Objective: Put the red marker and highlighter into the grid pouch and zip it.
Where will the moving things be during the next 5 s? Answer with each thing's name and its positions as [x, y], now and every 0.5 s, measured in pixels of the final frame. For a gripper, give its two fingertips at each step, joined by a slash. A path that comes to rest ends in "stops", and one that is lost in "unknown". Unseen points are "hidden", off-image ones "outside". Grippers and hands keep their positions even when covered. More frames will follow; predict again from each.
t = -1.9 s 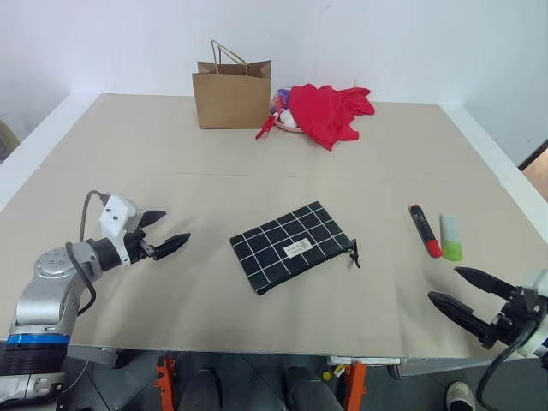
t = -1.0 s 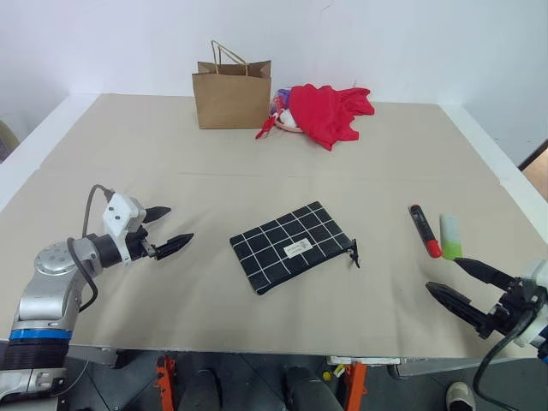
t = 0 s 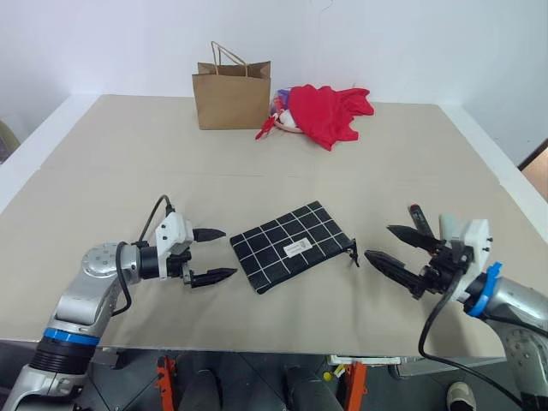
black grid pouch: [291, 247] [291, 247] [291, 247] [291, 247] [291, 247] [290, 245] [289, 238] [284, 234] [289, 238] [289, 238] [299, 237]
left gripper: [226, 234]/[237, 270] [250, 252]/[255, 293] [266, 263]/[269, 313] [267, 257]/[270, 304] [268, 252]/[271, 295] [277, 255]/[279, 284] [281, 259]/[281, 268] [270, 252]/[270, 255] [275, 248]/[273, 252] [273, 248]/[271, 252] [283, 244]/[281, 247]
right gripper: [387, 227]/[365, 253] [336, 221]/[332, 231] [318, 229]/[320, 232] [318, 230]/[321, 233] [319, 231]/[321, 235] [317, 233]/[320, 236] [315, 234]/[318, 240] [361, 218]/[336, 250] [356, 234]/[335, 271] [348, 250]/[347, 253] [310, 244]/[309, 247]

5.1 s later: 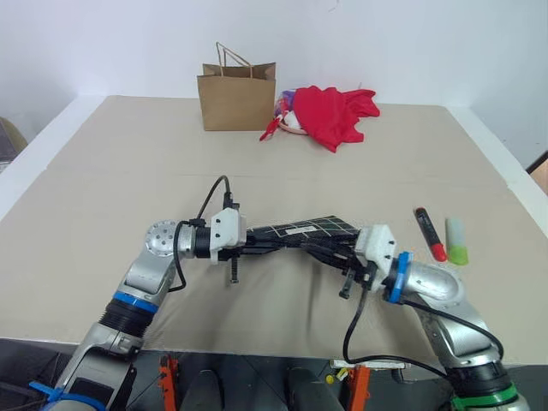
black grid pouch: [301, 236] [306, 230] [307, 224] [310, 230] [310, 232] [309, 230] [309, 231] [310, 232] [310, 233] [313, 235] [315, 238]
black marker with red cap: [432, 235] [432, 235] [432, 235] [432, 235] [432, 235] [432, 235] [426, 235] [420, 235] [413, 236] [394, 243] [375, 250]
green highlighter: [458, 243] [458, 243] [458, 243] [458, 243] hidden hidden hidden hidden [470, 249] hidden hidden
right gripper: [302, 242]/[301, 246] [280, 236]/[279, 240] [271, 233]/[270, 236] [308, 219]/[296, 232] [394, 209]/[366, 226] [437, 231]/[408, 229] [431, 236]/[411, 236] [426, 240]/[413, 242] [420, 244]/[412, 248] [407, 248]/[399, 256] [394, 252]/[386, 265]

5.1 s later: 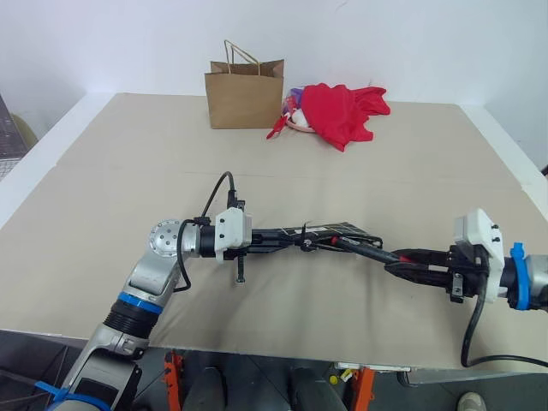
black marker with red cap: [372, 252] [352, 245] [331, 241] [326, 240] [326, 239] [325, 238] [325, 238] [323, 240] [323, 241] hidden [339, 241]
green highlighter: hidden hidden [476, 244] [481, 245] [492, 249] [491, 250] [481, 229] [427, 191] [382, 240] [369, 256] [351, 251]
right gripper: [391, 253]/[384, 267] [371, 243]/[365, 271] [377, 232]/[365, 268] [483, 227]/[440, 230] [497, 255]/[460, 249] [494, 261]/[469, 252] [487, 245]/[468, 244] [447, 208]/[424, 217] [416, 247]/[398, 266] [404, 259]/[388, 279] [383, 250]/[372, 277]

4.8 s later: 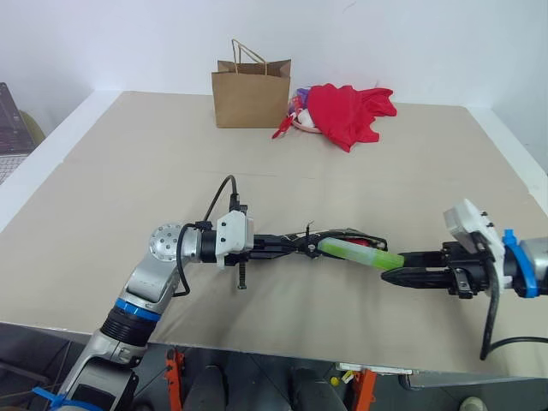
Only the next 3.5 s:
black grid pouch: [319, 244] [320, 243] [321, 244] [321, 244] [320, 244] [307, 242] [301, 244] [301, 252]
green highlighter: [361, 254] [334, 246] [325, 244] hidden hidden hidden hidden hidden
left gripper: [296, 246]/[295, 249] [299, 245]/[297, 249] [299, 245]/[297, 248] [298, 245]/[296, 248] [297, 245]/[296, 248] [288, 247]/[286, 251] [282, 251]/[280, 254] [246, 200]/[262, 230]
right gripper: [396, 255]/[381, 276] [363, 242]/[360, 279] [340, 224]/[339, 272] [307, 223]/[305, 262] [296, 239]/[296, 249] [355, 246]/[355, 249] [395, 248]/[394, 253] [415, 223]/[390, 243]

